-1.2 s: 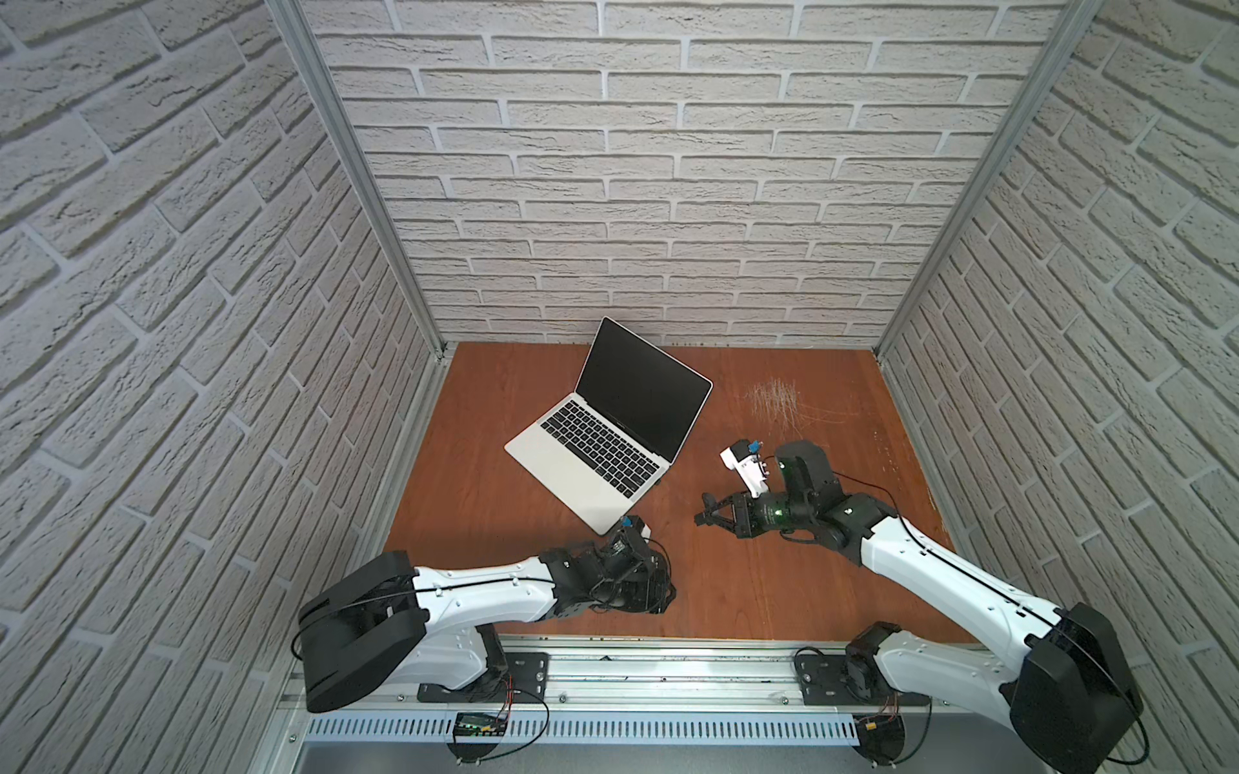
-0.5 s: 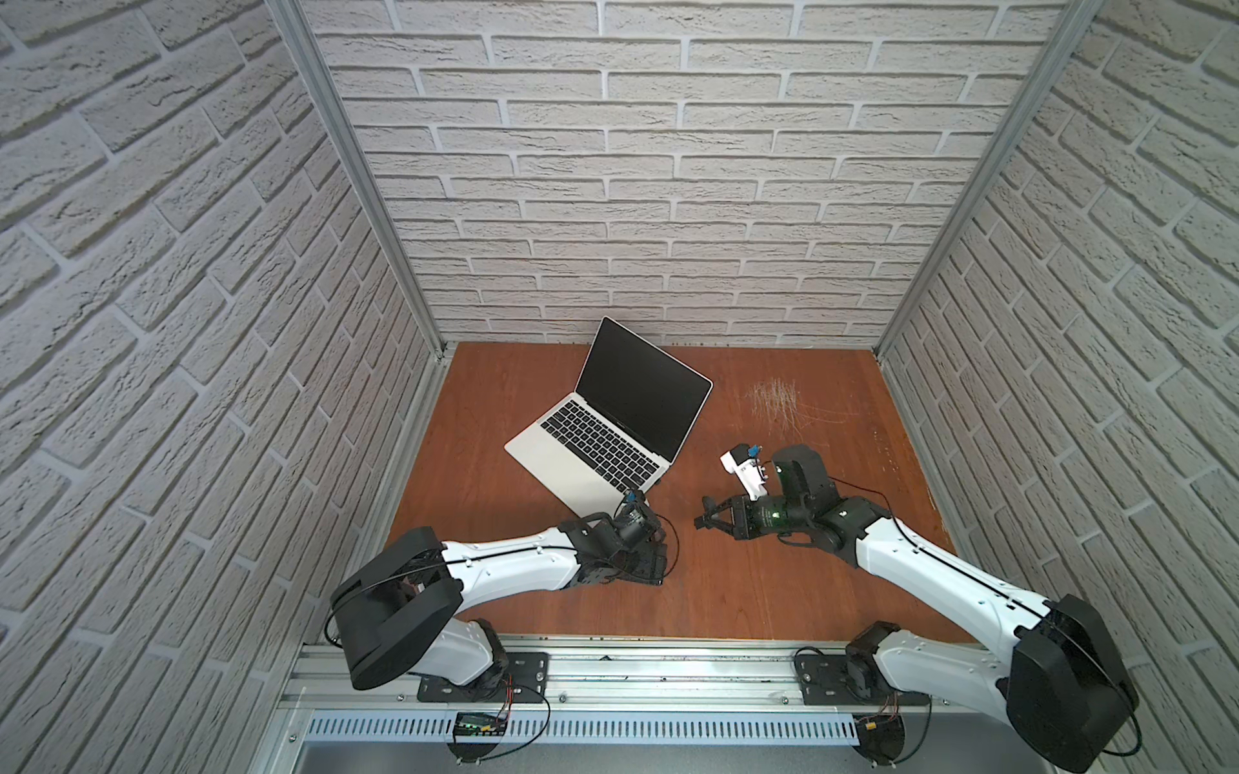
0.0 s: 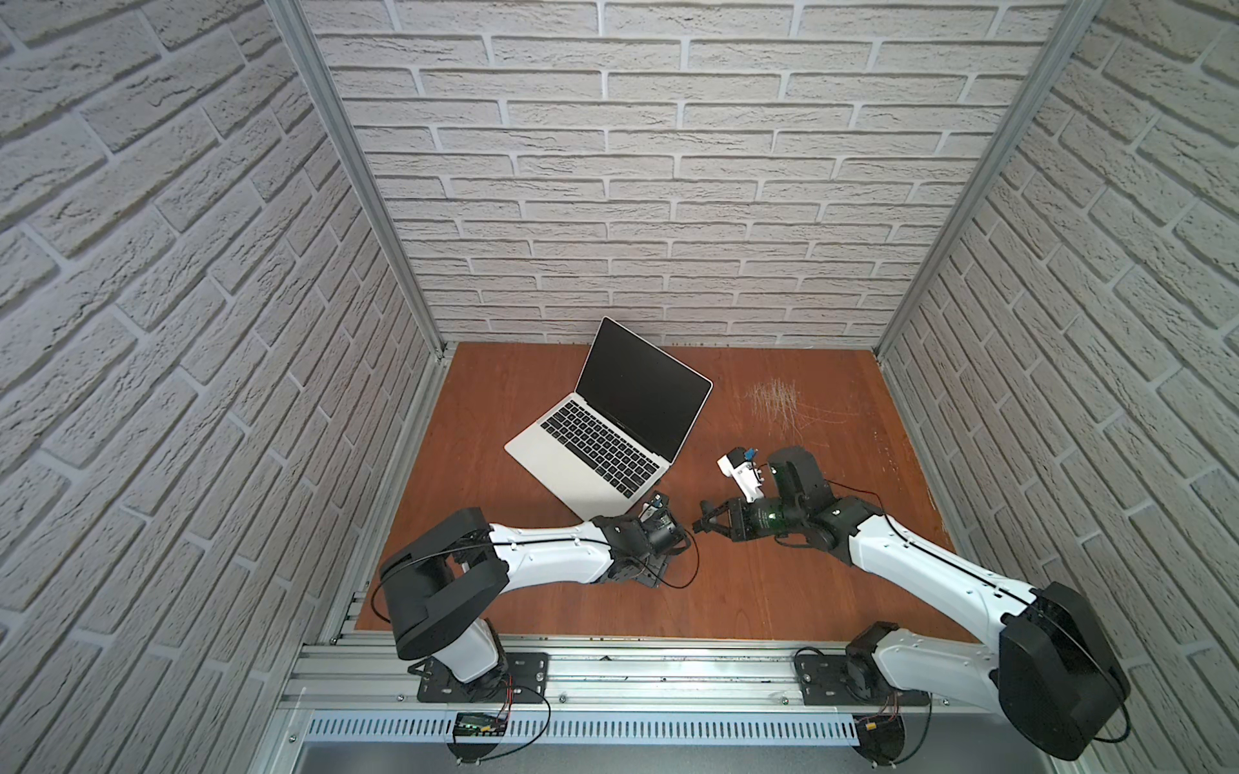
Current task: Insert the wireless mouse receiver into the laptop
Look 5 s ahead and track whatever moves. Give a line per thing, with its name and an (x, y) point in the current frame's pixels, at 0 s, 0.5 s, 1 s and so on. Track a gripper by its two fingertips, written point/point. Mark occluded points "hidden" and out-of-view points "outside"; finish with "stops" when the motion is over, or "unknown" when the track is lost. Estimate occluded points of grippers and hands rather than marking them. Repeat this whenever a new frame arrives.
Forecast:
robot's left gripper: (627, 547)/(658, 561) (643, 553)/(662, 575) (661, 557)/(677, 581) stops
robot's right gripper: (702, 521)/(705, 521) (693, 540)/(695, 540) (685, 553)/(687, 553) (686, 557)/(687, 556) (687, 555)/(695, 553) (695, 545)/(710, 540) (688, 549)/(704, 545) (691, 552)/(700, 550) (687, 556)/(699, 554) (697, 538)/(709, 535) (694, 549)/(700, 548)

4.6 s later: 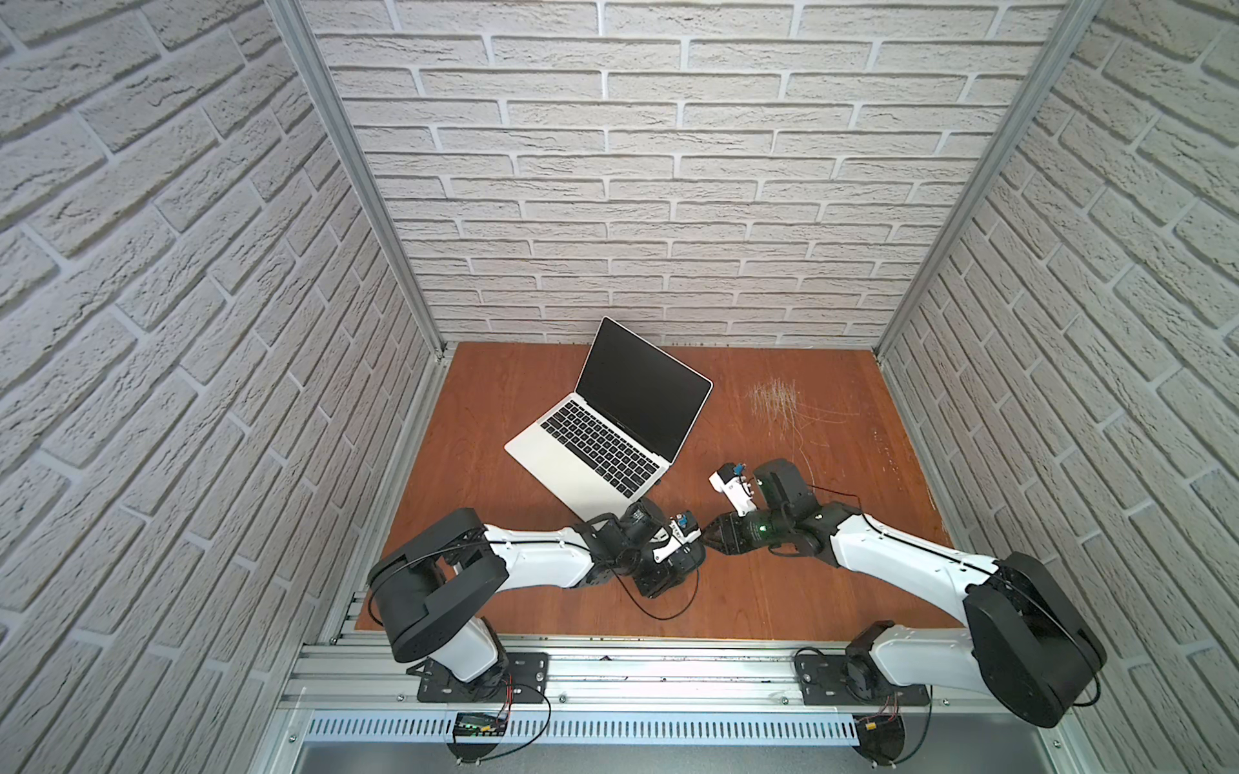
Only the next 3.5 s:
black wireless mouse: (685, 559) (683, 561) (676, 511) (690, 501) (692, 502) (695, 508) (682, 550) (679, 559)
robot's left gripper: (668, 556)/(683, 580) (669, 556)/(683, 580) (668, 518)/(685, 531) (694, 498)/(702, 507) (693, 499)/(702, 508) (643, 508)/(670, 519) (542, 485)/(586, 482) (474, 479)/(521, 463)
robot's right gripper: (698, 538)/(707, 535) (690, 554)/(695, 553) (701, 507)/(719, 505) (694, 483)/(694, 476) (689, 487)/(692, 481) (684, 497)/(701, 492) (668, 556)/(683, 530) (670, 549)/(699, 510)

